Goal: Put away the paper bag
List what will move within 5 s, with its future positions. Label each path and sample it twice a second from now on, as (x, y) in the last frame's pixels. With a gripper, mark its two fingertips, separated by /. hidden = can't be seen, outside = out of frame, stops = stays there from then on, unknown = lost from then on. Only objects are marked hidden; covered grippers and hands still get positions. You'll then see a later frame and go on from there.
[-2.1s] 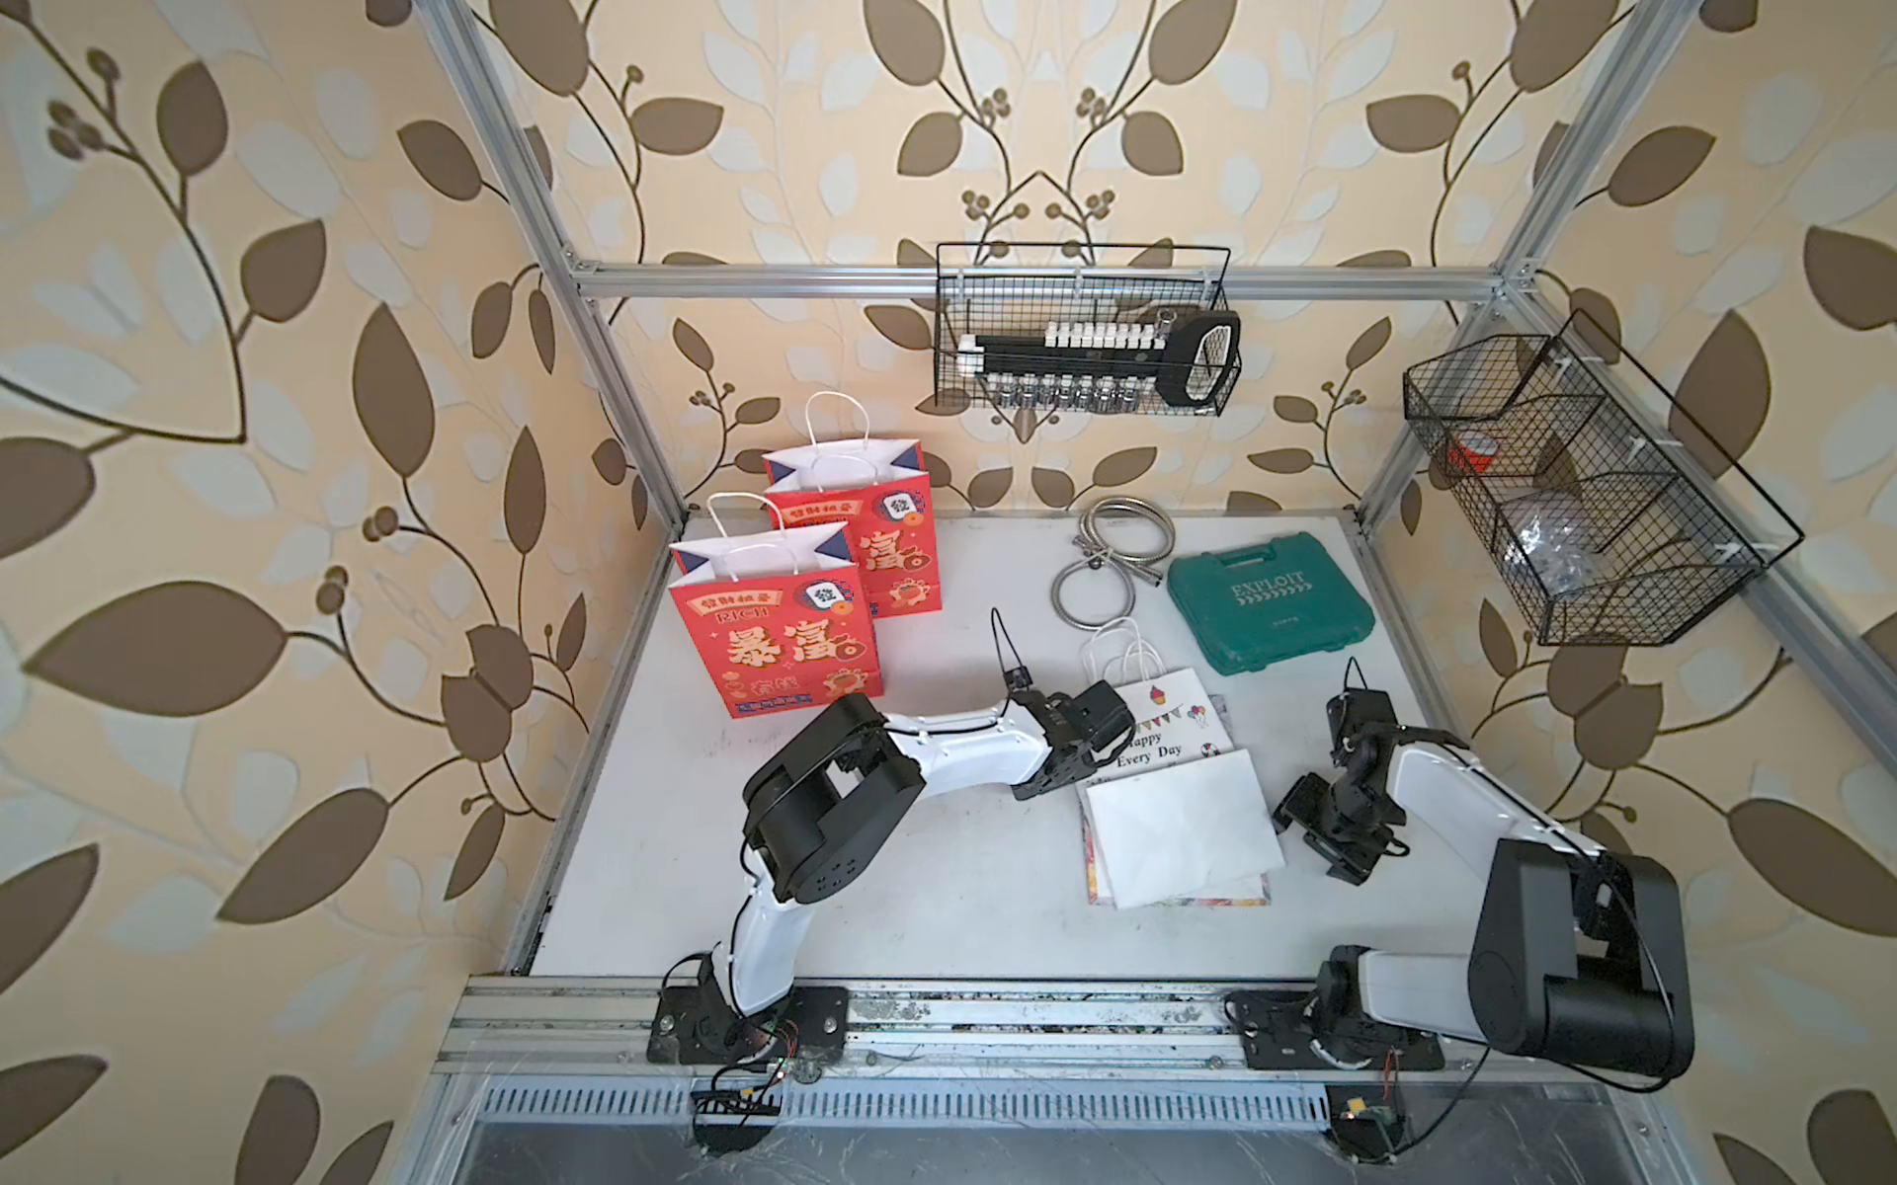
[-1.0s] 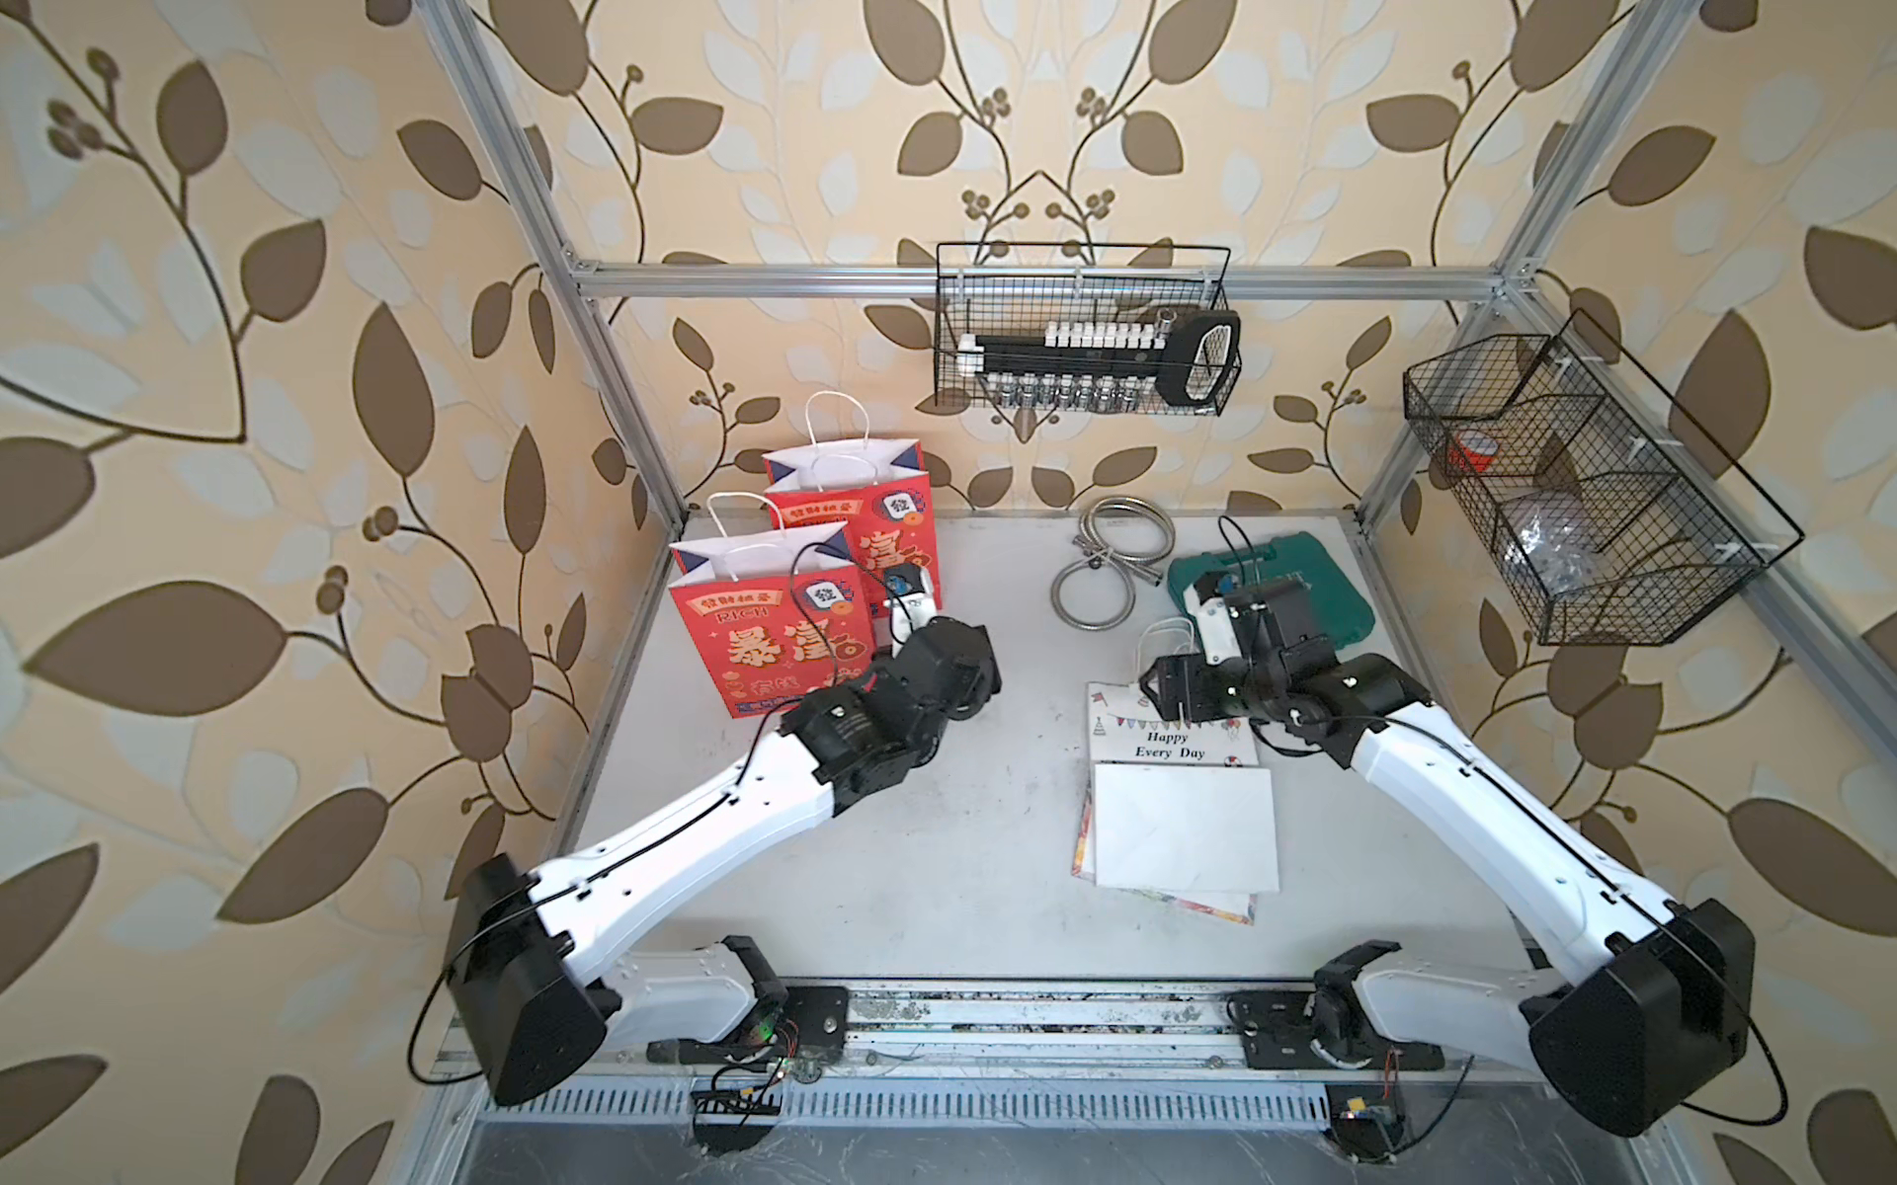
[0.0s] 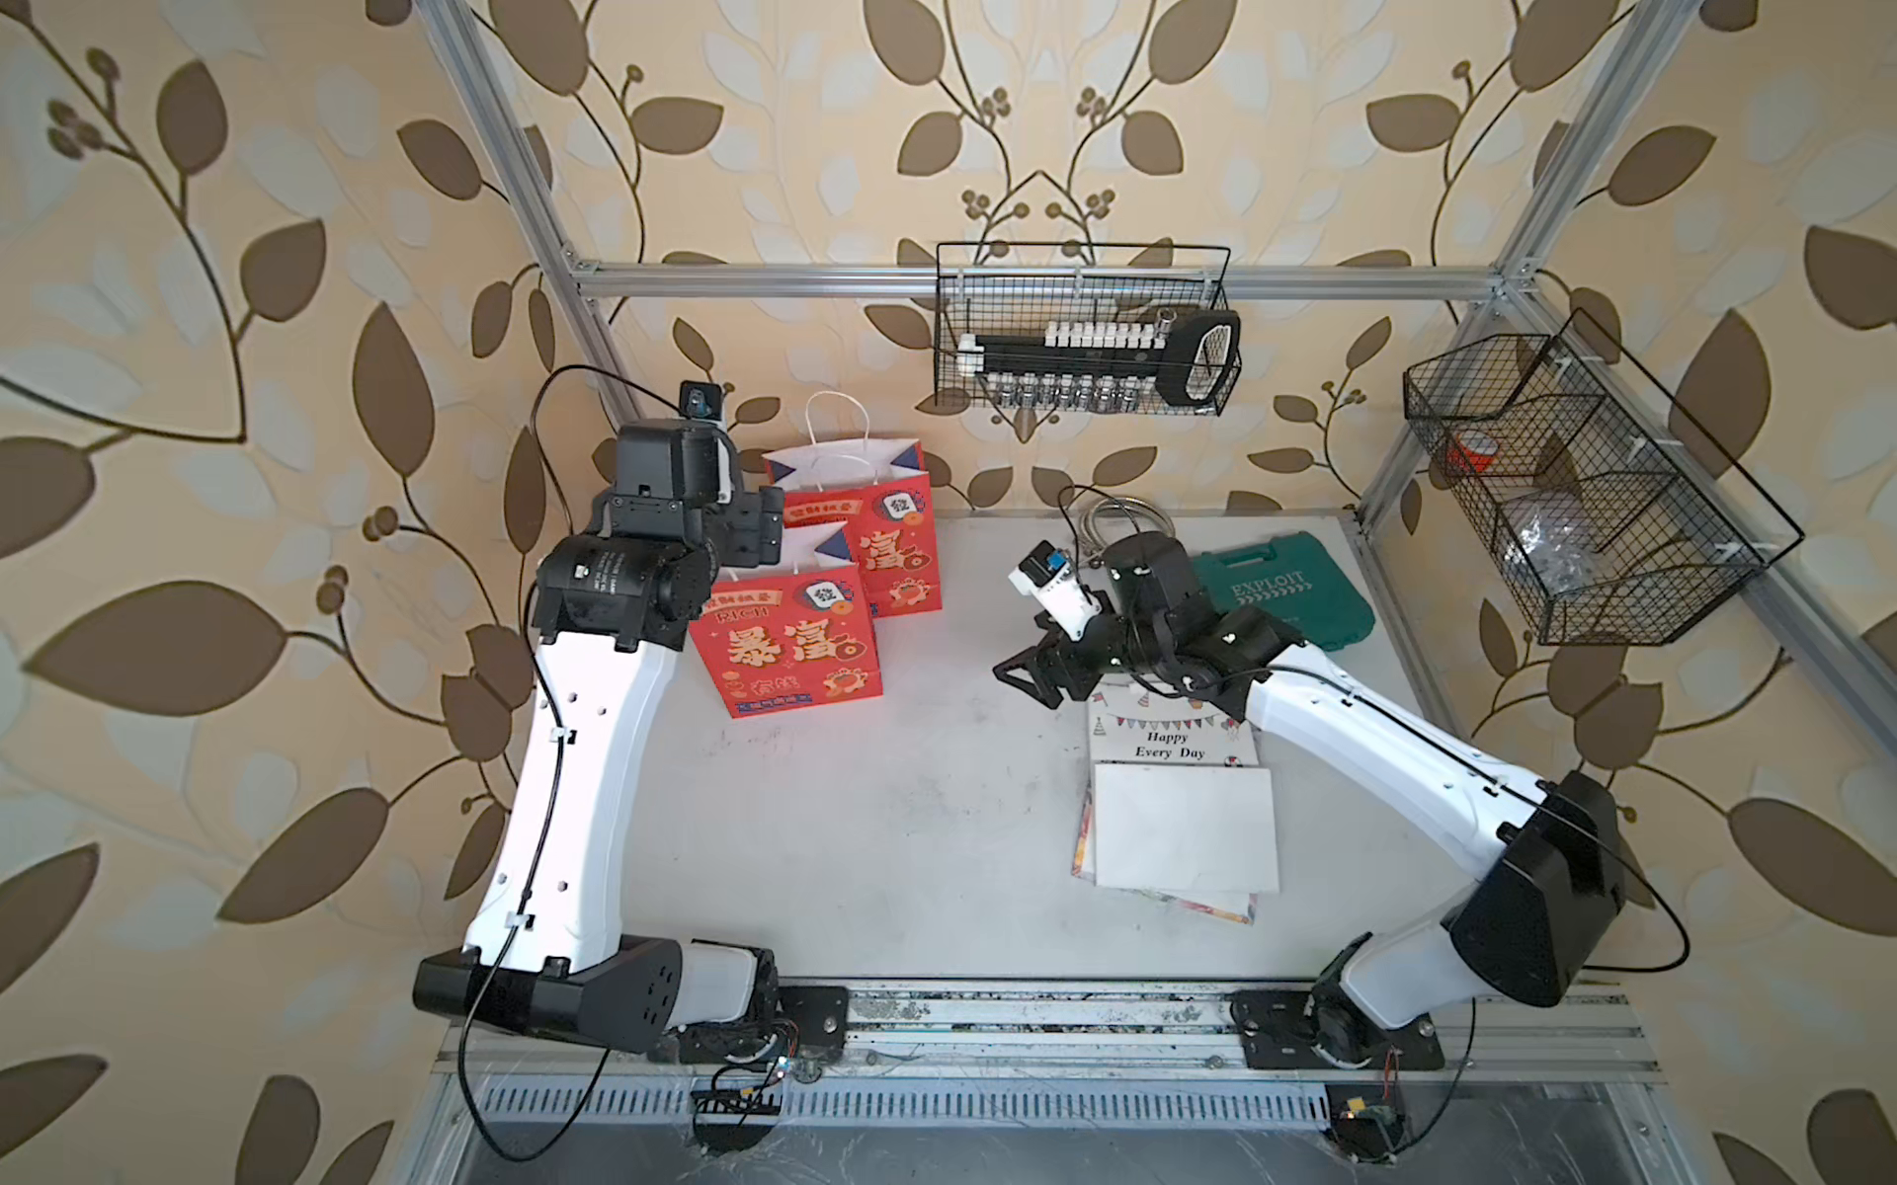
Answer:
red paper bag with white handles: (779, 616) (779, 616) (779, 616) (779, 616) (798, 638) (866, 720) (898, 756) stops
robot's left gripper: (697, 531)/(784, 505) (657, 510)/(750, 543) (702, 535)/(765, 588) (745, 562)/(755, 574) (767, 582)/(768, 584) (858, 658)/(858, 659) (910, 697)/(910, 698) stops
robot's right gripper: (985, 660)/(1022, 617) (1009, 679)/(1047, 631) (1016, 690)/(1052, 642) (1019, 685)/(1054, 637) (1024, 678)/(1061, 632) (1019, 701)/(1042, 632) (1014, 776)/(1017, 698) (977, 773)/(973, 697) (1001, 747)/(1006, 663) (976, 763)/(969, 678) (952, 747)/(946, 710)

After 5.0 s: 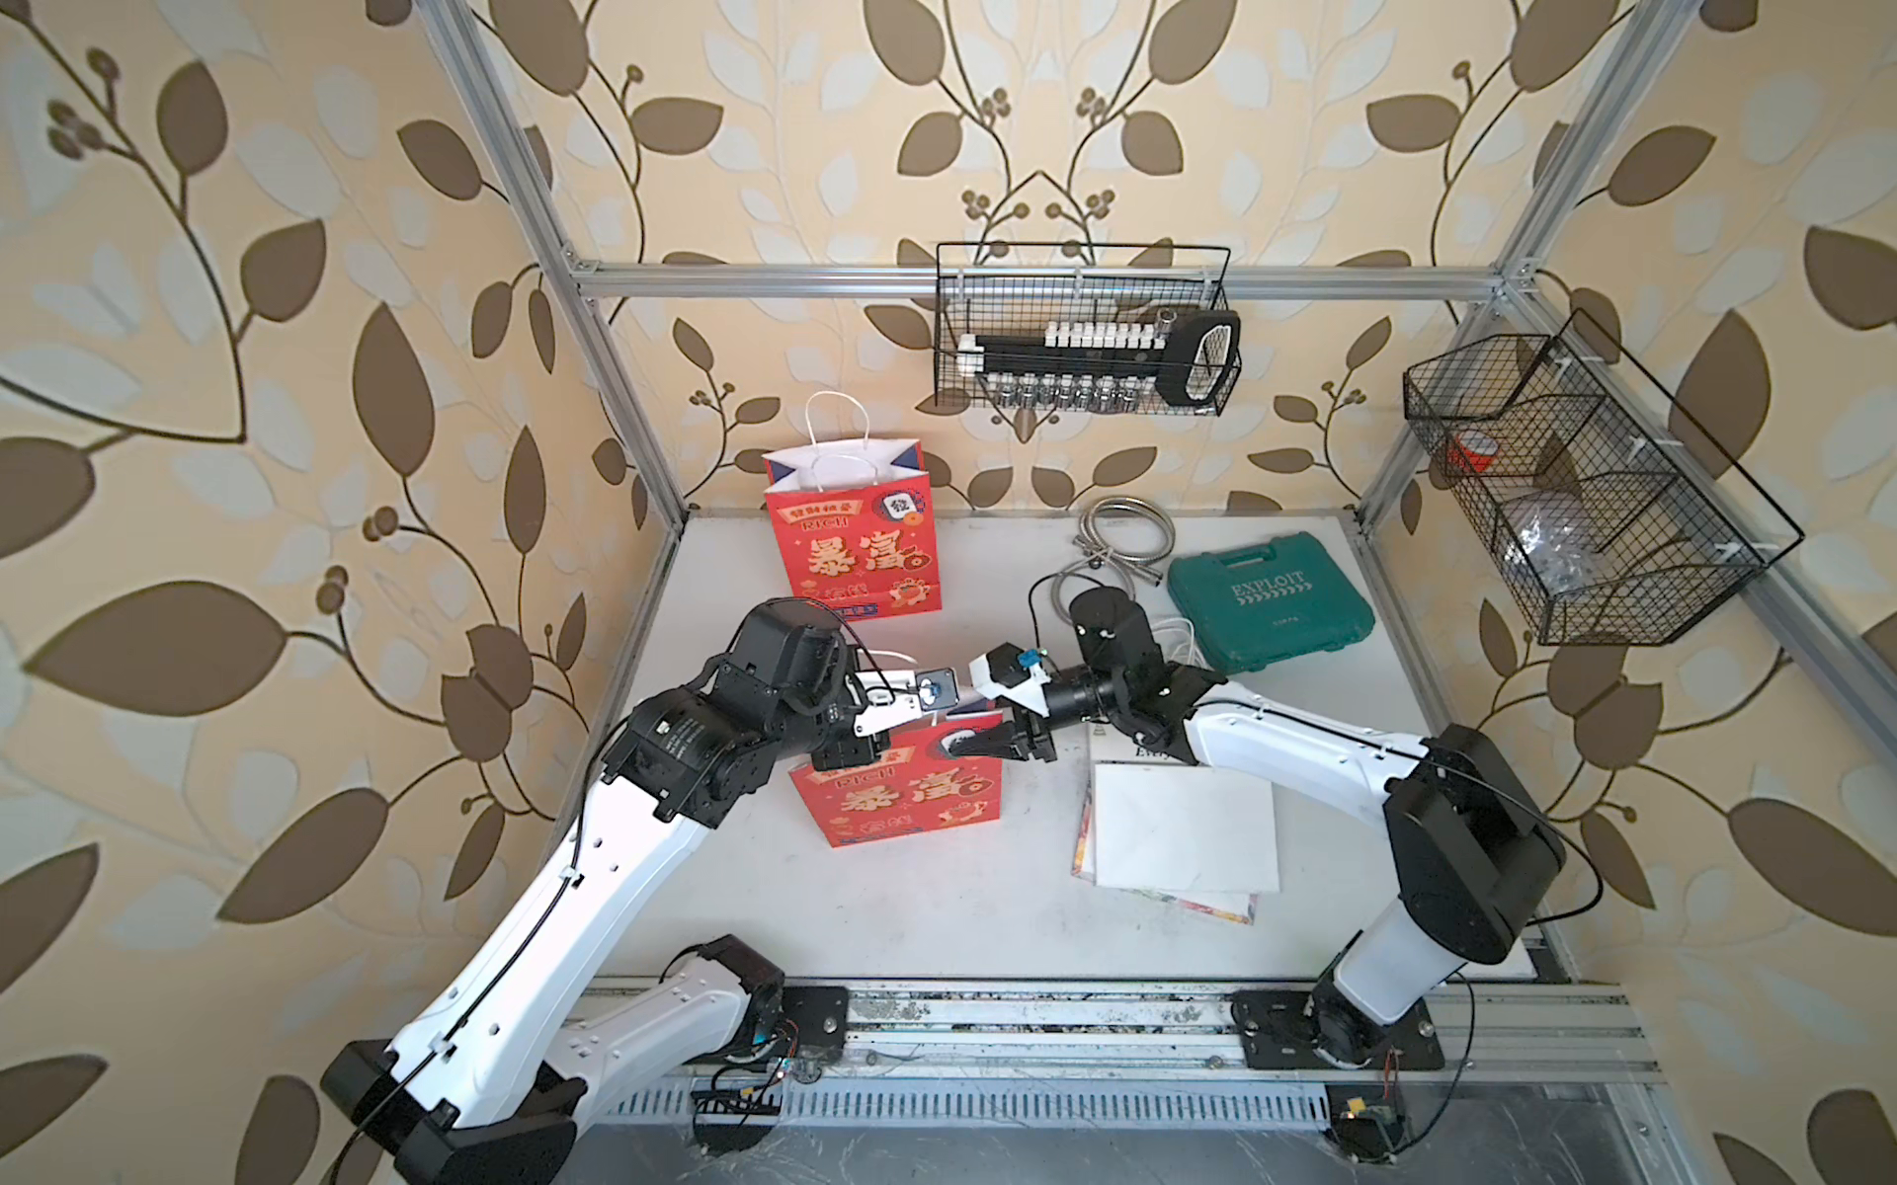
red paper bag with white handles: (895, 761) (901, 770) (954, 714) (1031, 702) (1059, 714) (1073, 730) (1070, 705) (1074, 716) (1099, 734) (1067, 745) (1023, 765)
robot's left gripper: (897, 691)/(899, 701) (834, 626)/(885, 718) (737, 637)/(833, 691) (837, 675)/(909, 738) (925, 638)/(983, 706) (989, 662)/(1005, 705) (996, 681)/(997, 683) (996, 661)/(1001, 683) (991, 674)/(994, 681) (986, 698)/(986, 700) (971, 718)/(972, 720)
robot's right gripper: (952, 747)/(946, 710) (949, 726)/(949, 723) (1011, 676)/(1011, 673) (1103, 651)/(1103, 648) (1130, 685)/(1130, 682) (1134, 678)/(1134, 674) (1147, 696)/(1143, 652) (1136, 674)/(1135, 671) (1126, 662)/(1125, 659) (1096, 701)/(1089, 663) (1075, 714)/(1069, 689)

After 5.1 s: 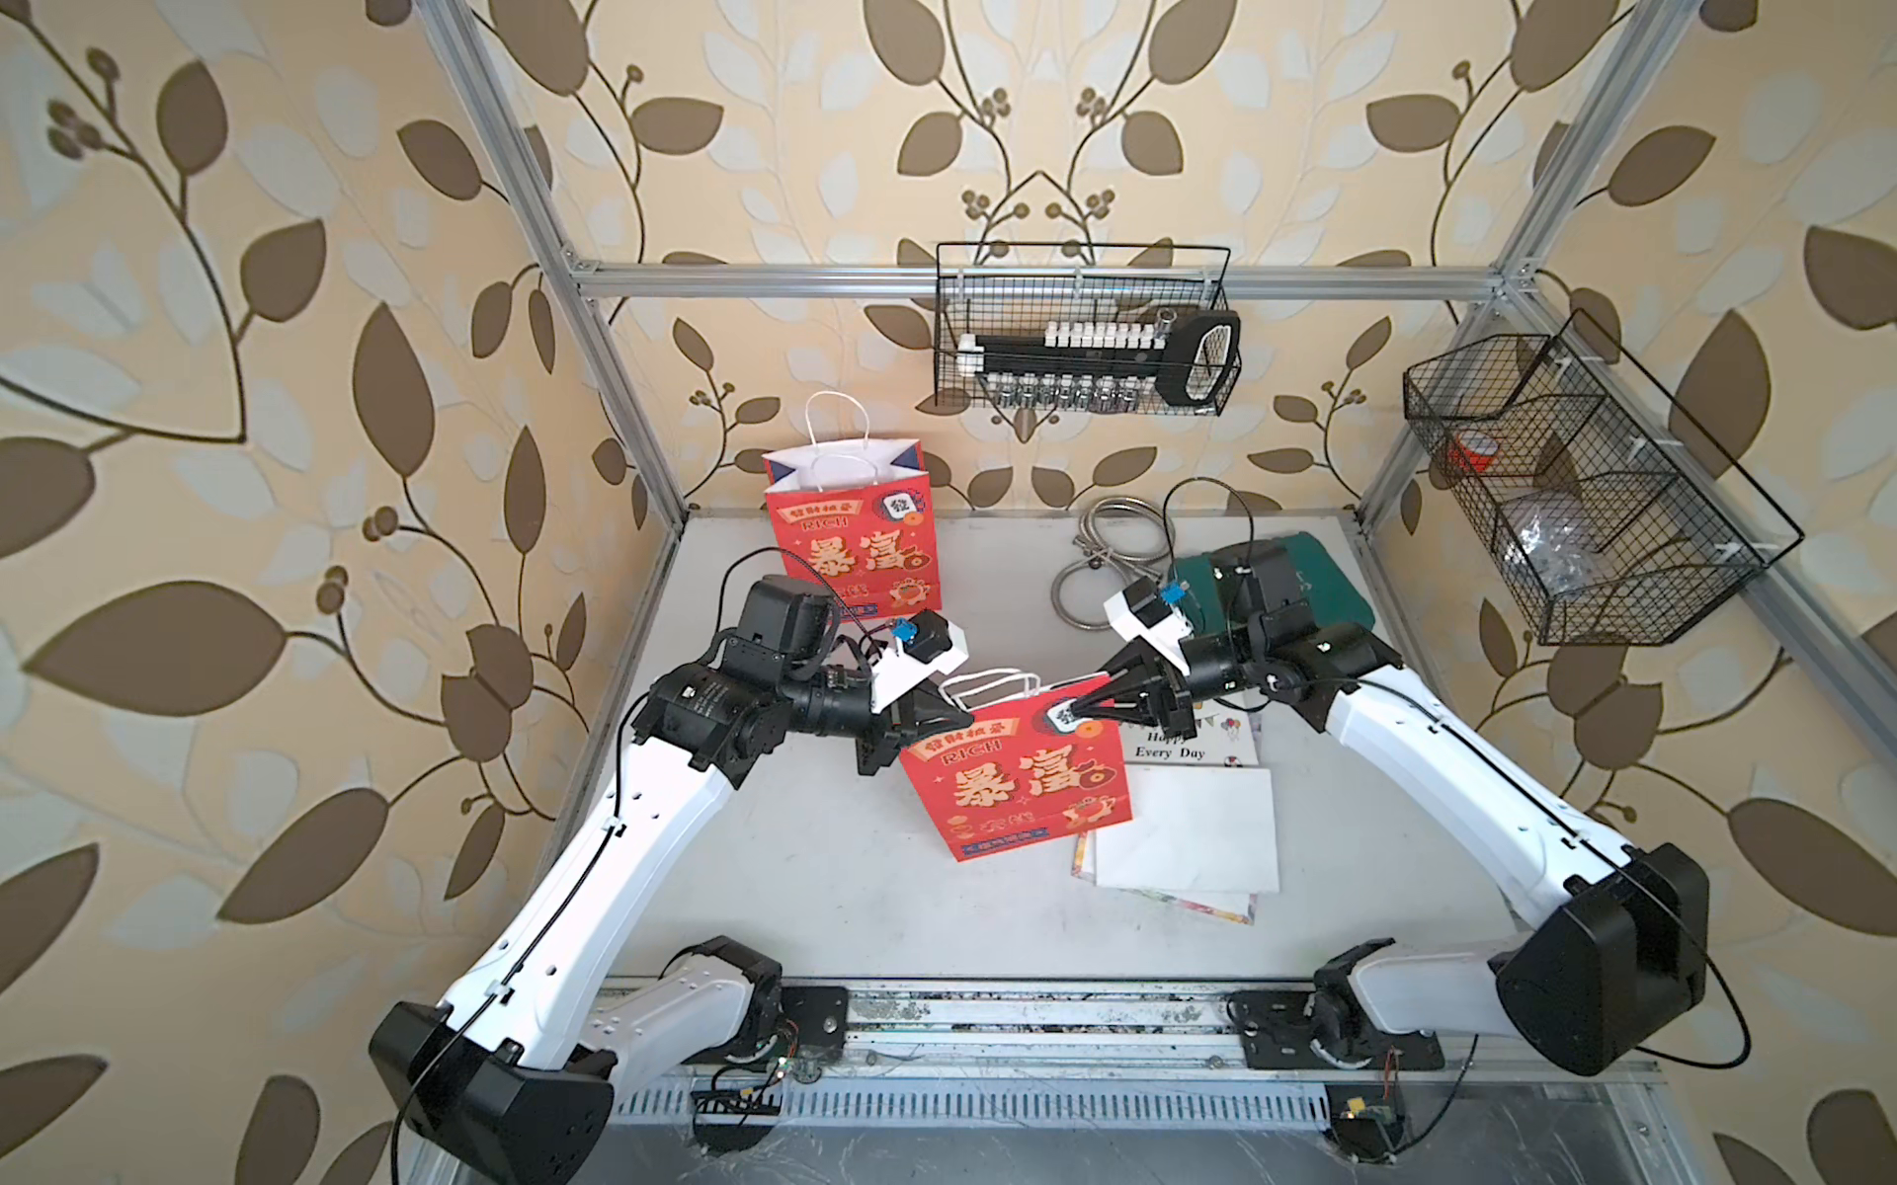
red paper bag with white handles: (1017, 767) (1021, 770) (1024, 758) (1027, 757) (1029, 760) (1029, 754) (1029, 745) (1031, 746) (1042, 750) (1061, 748) (1069, 749)
robot's left gripper: (971, 718)/(971, 720) (969, 711)/(969, 713) (968, 703)/(968, 705) (968, 696)/(968, 697) (967, 689)/(967, 690) (965, 683)/(966, 685) (964, 680)/(965, 682) (974, 688)/(974, 690) (977, 690)/(978, 695) (924, 690)/(965, 757) (930, 704)/(972, 750)
robot's right gripper: (1073, 707)/(1071, 698) (1080, 725)/(1075, 699) (1087, 741)/(1081, 709) (1092, 757)/(1085, 722) (1100, 766)/(1094, 725) (1101, 772)/(1096, 727) (1101, 771)/(1097, 728) (1082, 701)/(1081, 695) (1074, 684)/(1073, 681) (1092, 692)/(1092, 689) (1105, 683)/(1104, 680)

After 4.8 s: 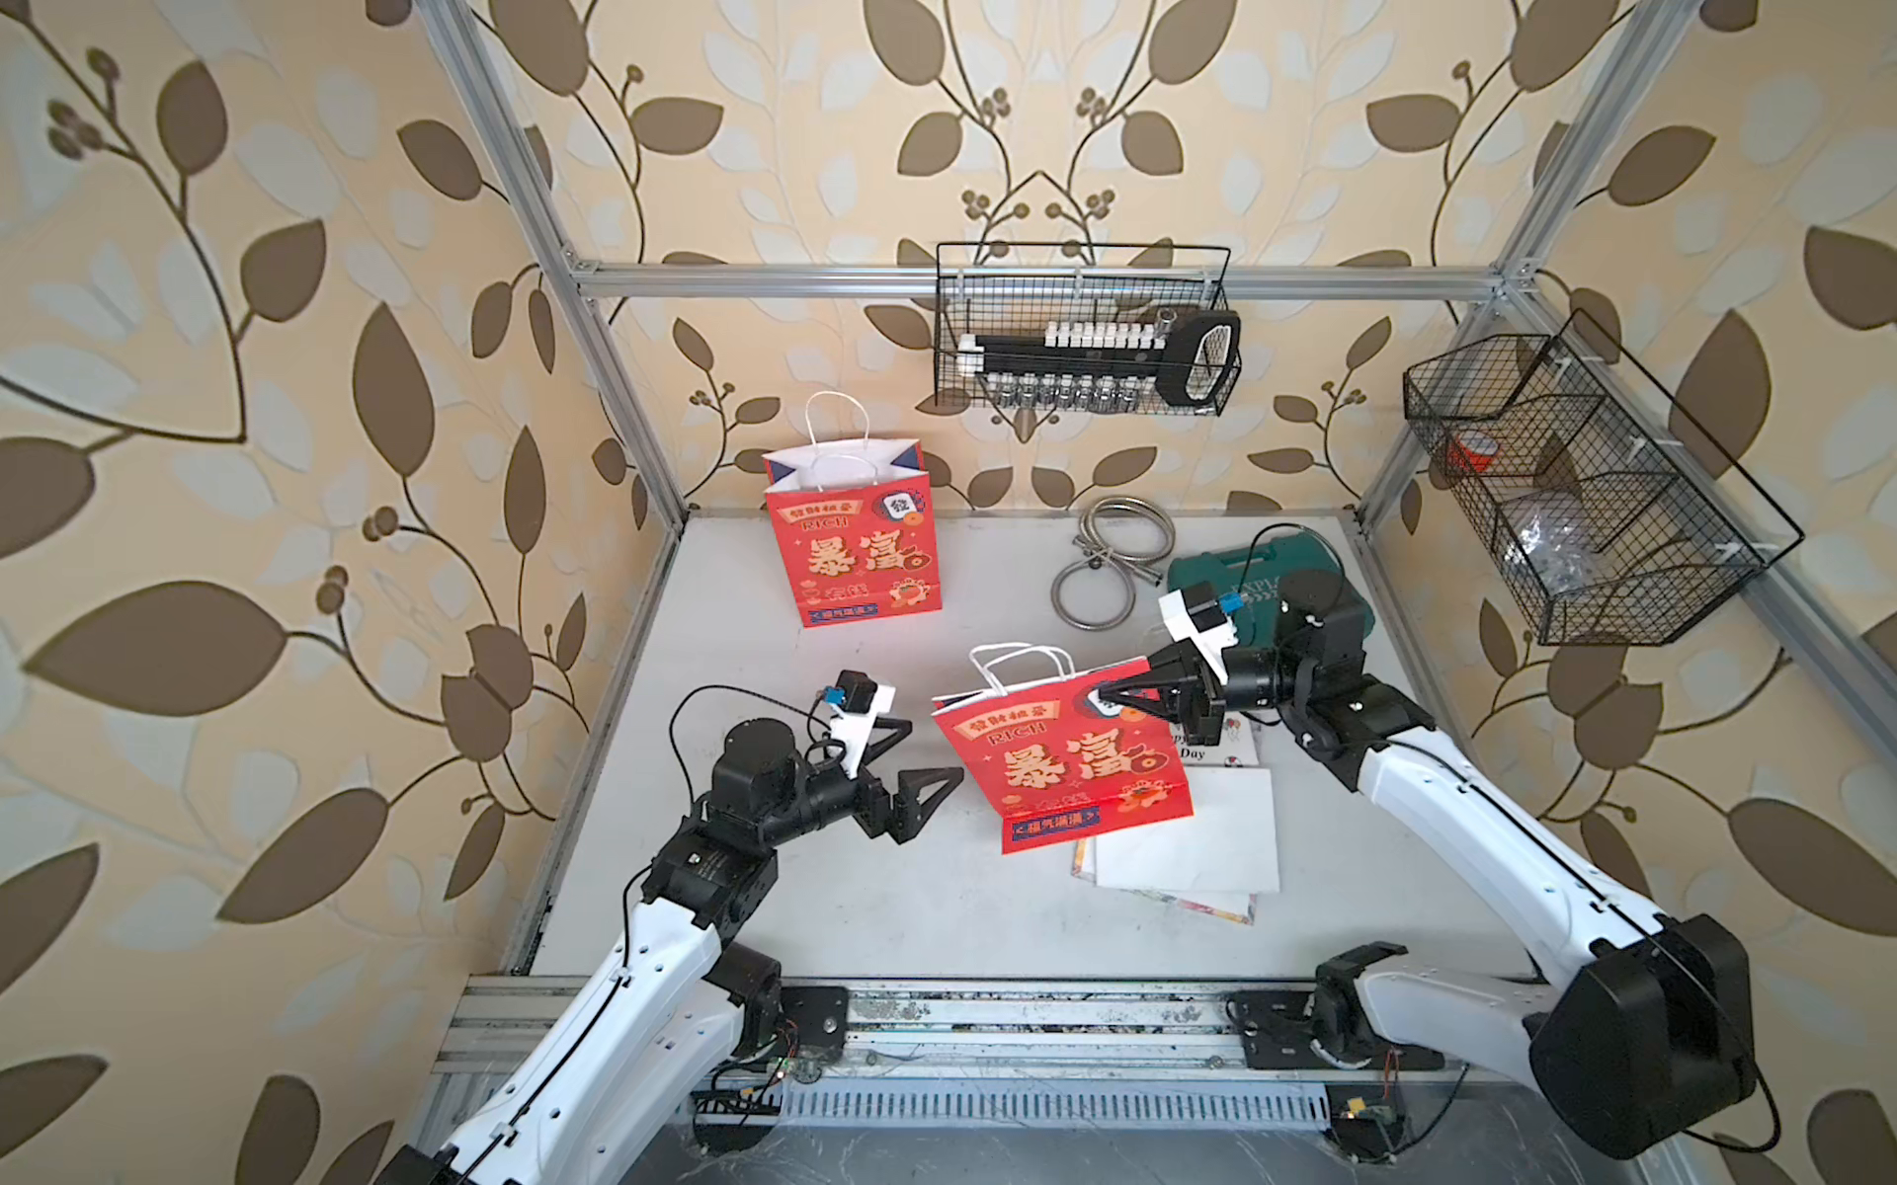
robot's left gripper: (912, 727)/(959, 771) (975, 712)/(976, 713) (980, 711)/(981, 713) (977, 740)/(978, 741) (970, 709)/(988, 765) (985, 733)/(986, 734) (983, 727)/(992, 752) (981, 735)/(993, 777) (980, 731)/(991, 774) (983, 702)/(990, 733) (987, 685)/(990, 700)
robot's right gripper: (1101, 689)/(1100, 686) (1107, 676)/(1107, 673) (1103, 702)/(1098, 649) (1095, 706)/(1092, 652) (1077, 666)/(1077, 663) (1084, 648)/(1083, 645) (1092, 634)/(1092, 631) stops

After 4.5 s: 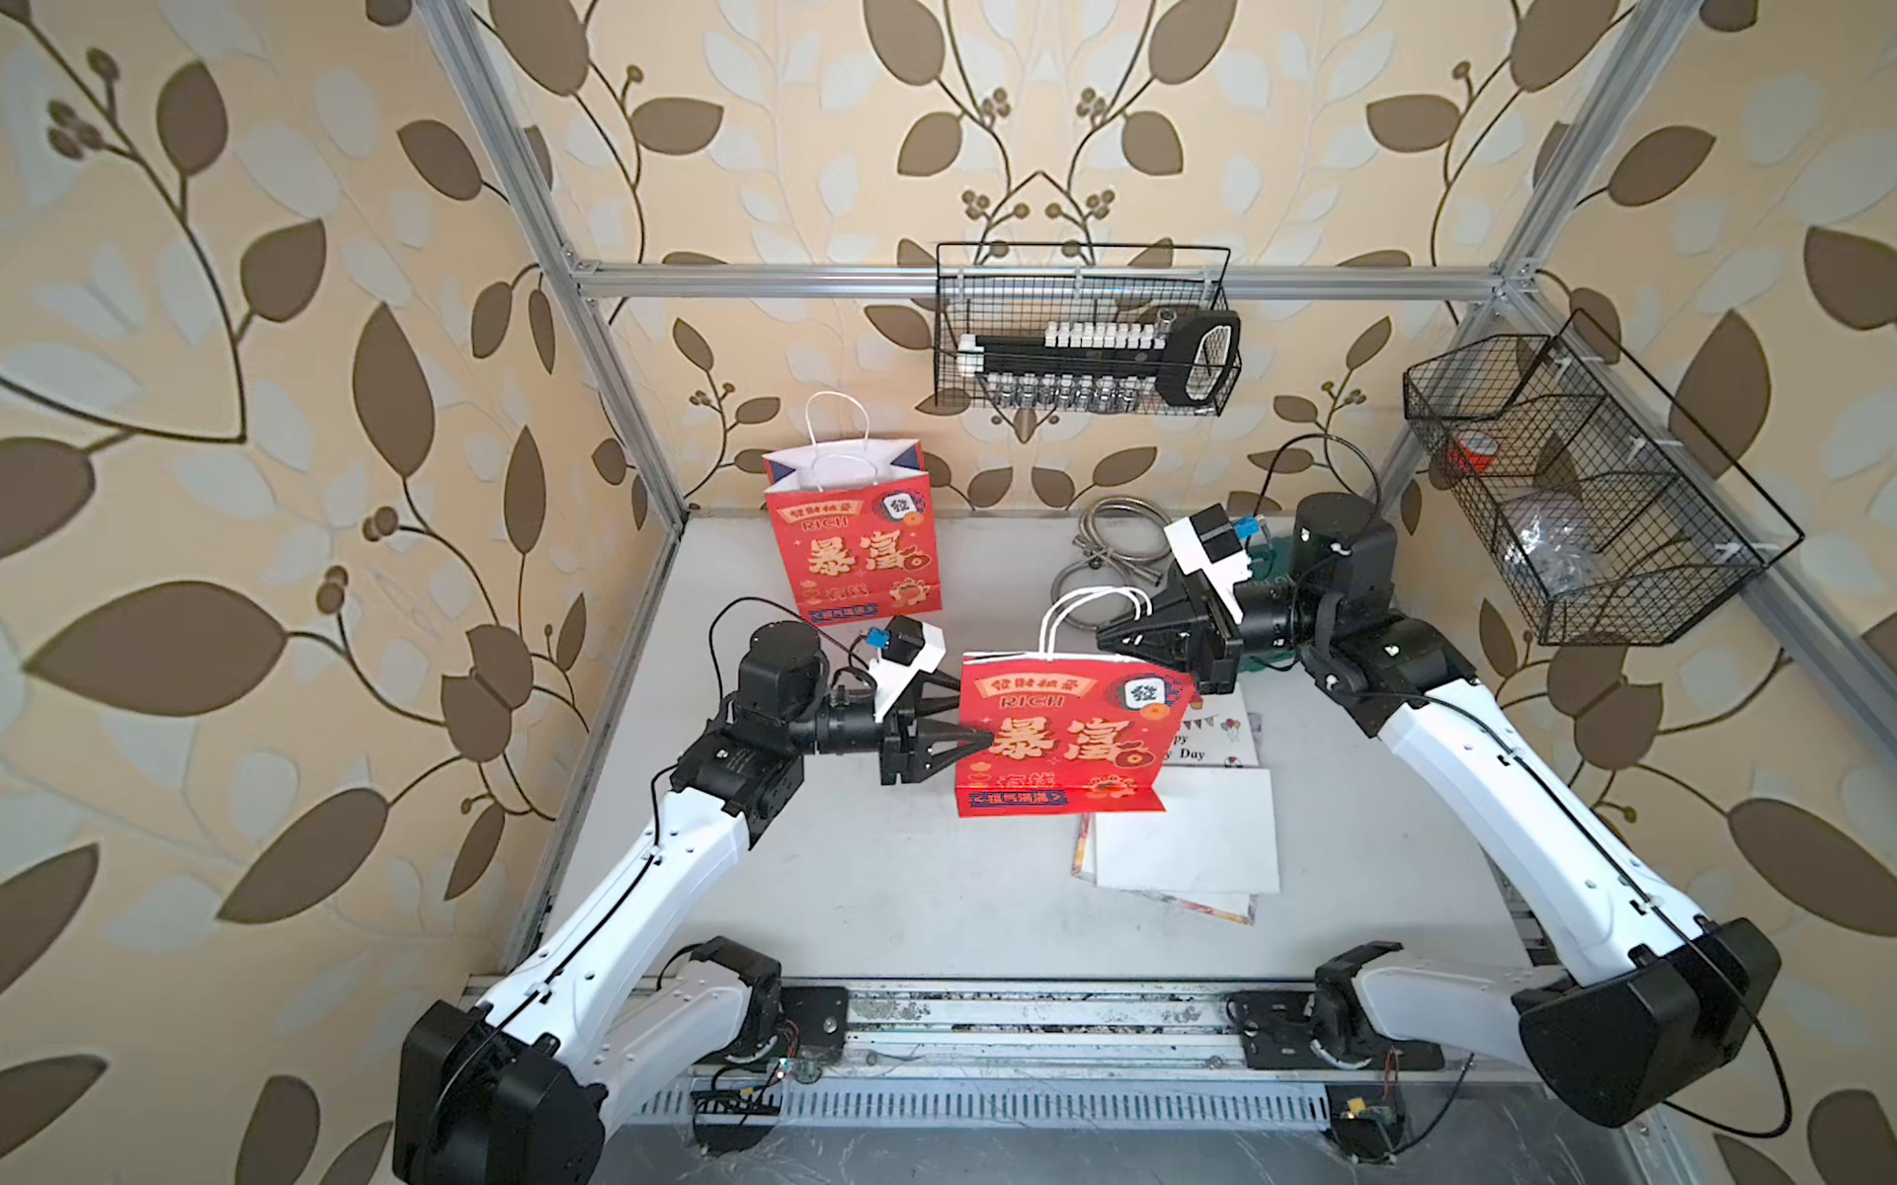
red paper bag with white handles: (1067, 735) (1066, 739) (1065, 744) (1064, 738) (1064, 738) (1058, 695) (1057, 670) (1056, 645) (1059, 640) (1063, 643) (1043, 622)
robot's left gripper: (982, 696)/(991, 738) (986, 678)/(991, 705) (986, 675)/(989, 695) (985, 704)/(994, 744) (989, 725)/(990, 727) (972, 688)/(972, 690) (962, 641)/(963, 642) (968, 651)/(969, 652) (973, 656)/(974, 657) (945, 612)/(978, 657) (926, 682)/(968, 722)
robot's right gripper: (1099, 637)/(1099, 634) (1100, 642)/(1099, 639) (1096, 646)/(1096, 643) (1095, 649)/(1094, 645) (1117, 669)/(1108, 599) (1178, 742)/(1217, 668) (1142, 788)/(1158, 708) (1124, 741)/(1147, 657) (1133, 733)/(1124, 685) (1131, 714)/(1130, 711) (1126, 684)/(1126, 680)

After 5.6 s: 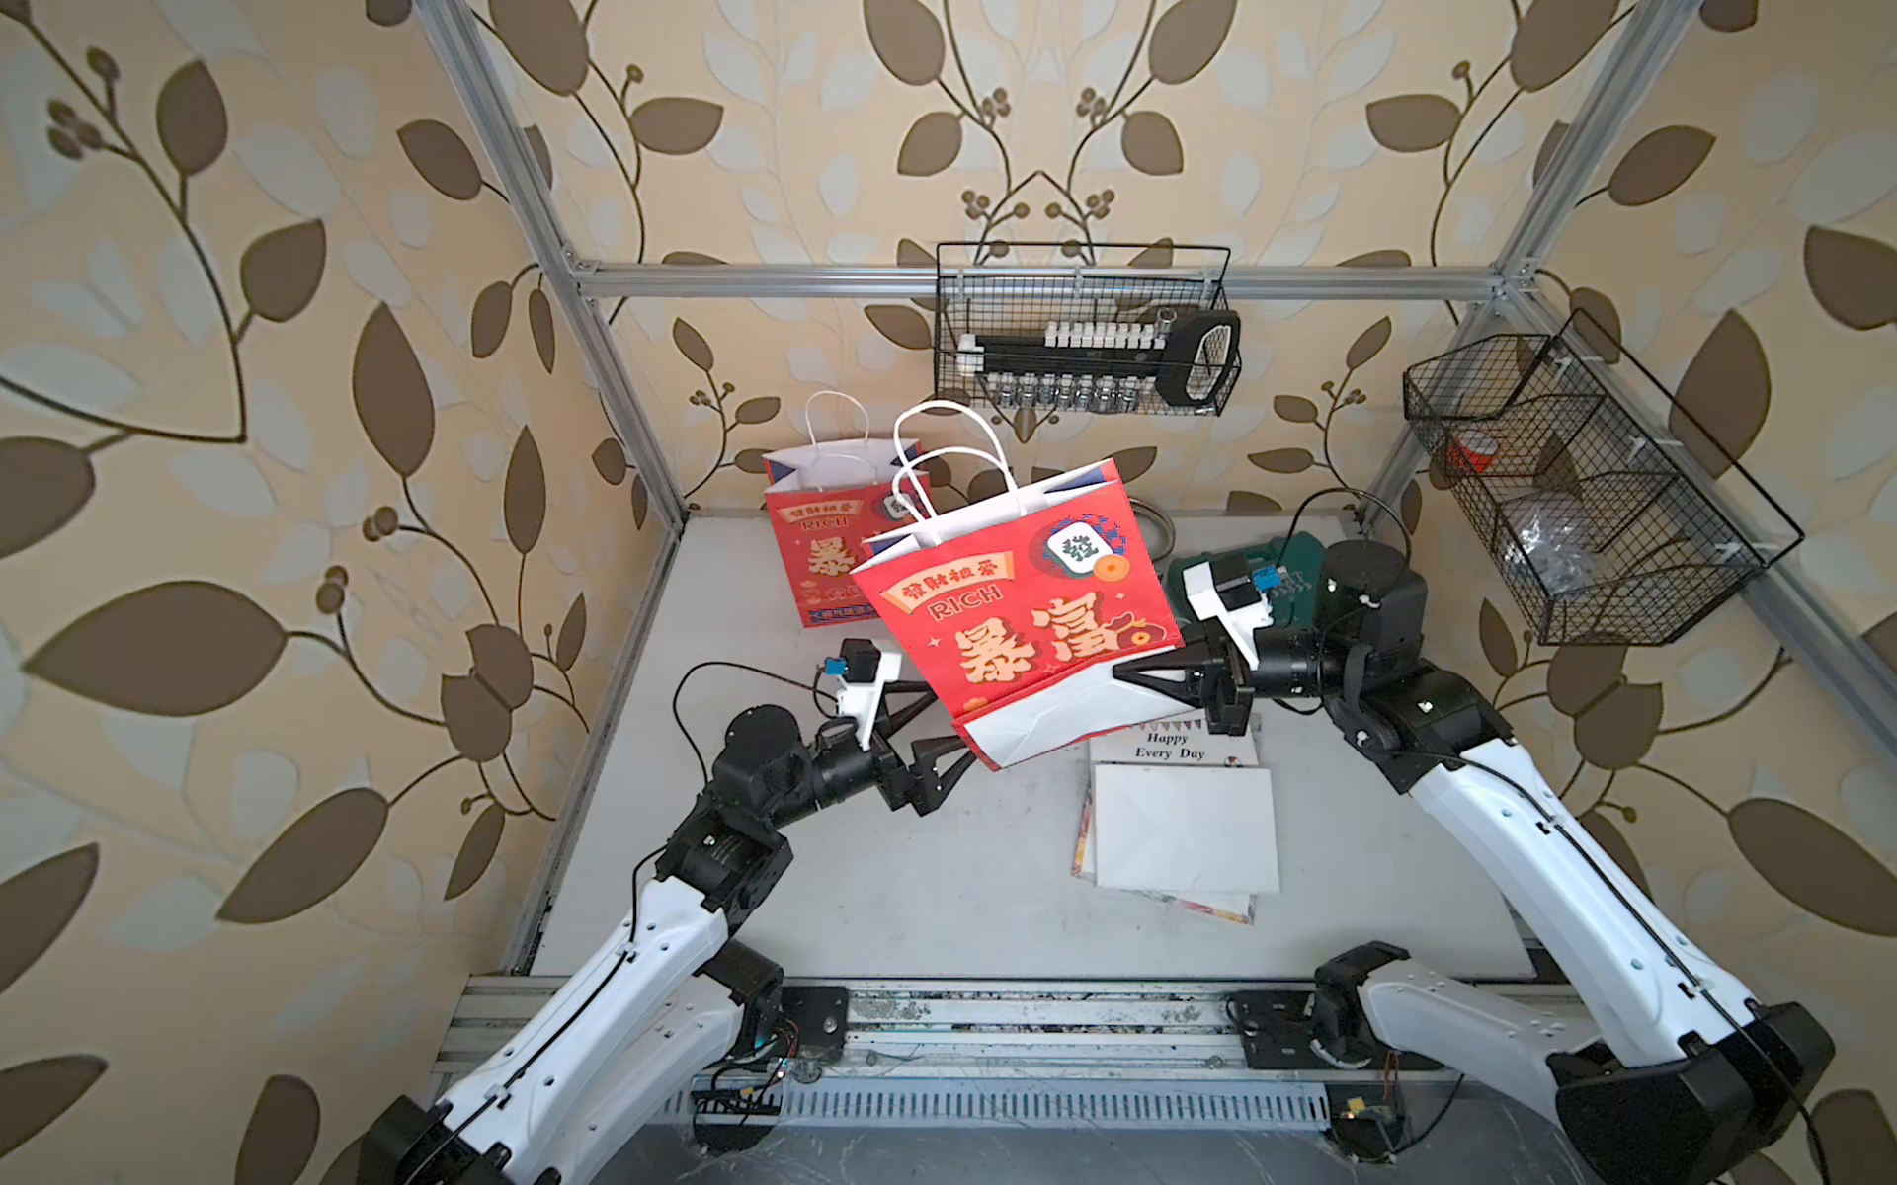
robot's left gripper: (941, 689)/(984, 736) (959, 691)/(994, 738) (984, 694)/(984, 695) (975, 681)/(976, 682) (969, 654)/(970, 655) (977, 675)/(984, 691) (981, 681)/(996, 712) (992, 692)/(1001, 713) (991, 670)/(991, 671) (996, 675)/(996, 676) (1005, 695)/(1005, 696)

